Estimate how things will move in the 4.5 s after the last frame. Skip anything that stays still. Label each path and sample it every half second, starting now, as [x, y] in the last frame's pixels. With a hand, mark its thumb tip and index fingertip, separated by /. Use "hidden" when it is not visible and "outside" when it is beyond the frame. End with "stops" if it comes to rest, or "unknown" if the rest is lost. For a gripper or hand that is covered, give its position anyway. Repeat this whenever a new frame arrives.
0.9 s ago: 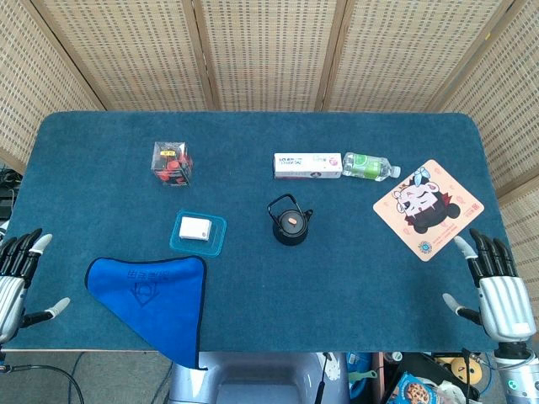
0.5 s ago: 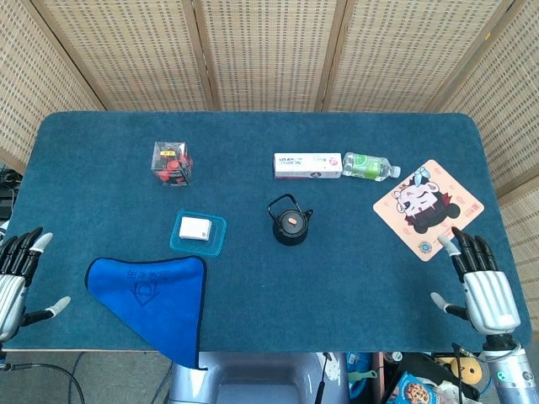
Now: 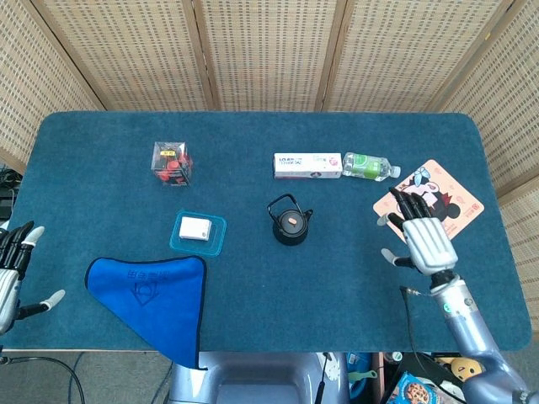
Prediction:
black teapot lid: [291, 222] [291, 222] [291, 222] [291, 222] [291, 222] [291, 222] [291, 222] [291, 221] [297, 213] [348, 219]
left hand: [64, 291]/[43, 228] [62, 286]/[41, 223] [61, 284]/[39, 221] [60, 283]/[38, 220] [60, 282]/[37, 219] [60, 282]/[37, 218] [60, 282]/[37, 218] [59, 281]/[36, 218] [58, 282]/[36, 218] [62, 283]/[41, 219]
right hand: [382, 250]/[379, 223] [314, 229]/[312, 213] [292, 227]/[289, 212] [294, 225]/[292, 212] [295, 225]/[293, 214] [295, 225]/[294, 216] [294, 224]/[294, 216] [294, 223]/[292, 217] [301, 215]/[298, 208] [351, 221]/[349, 214]

